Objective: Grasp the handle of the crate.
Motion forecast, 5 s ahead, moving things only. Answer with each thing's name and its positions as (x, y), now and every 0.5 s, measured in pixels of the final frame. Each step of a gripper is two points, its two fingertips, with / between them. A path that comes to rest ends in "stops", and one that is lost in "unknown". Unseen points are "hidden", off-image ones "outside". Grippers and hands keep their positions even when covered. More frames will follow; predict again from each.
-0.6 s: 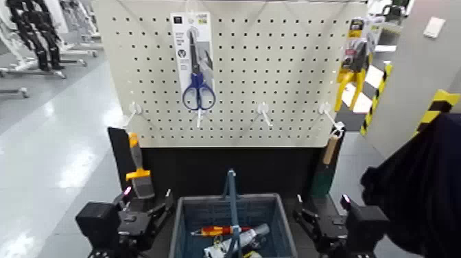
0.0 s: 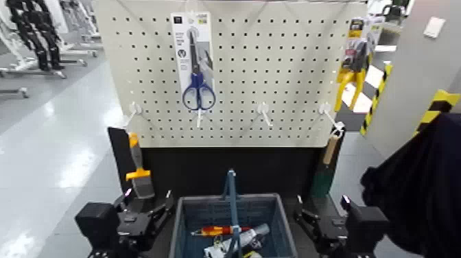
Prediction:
blue-gray crate with handle: (233, 224) (233, 224) (233, 224) (233, 224) (233, 224) (234, 223) (234, 221) (236, 221) stops
left gripper: (130, 190)/(169, 192) (159, 192)/(186, 190) (188, 194)/(203, 188) (208, 196)/(216, 185) (221, 198)/(226, 183) (228, 200)/(232, 187) (232, 202)/(237, 193) (238, 203)/(243, 197) (246, 205)/(251, 200) (251, 204)/(256, 198) (251, 203)/(256, 197)

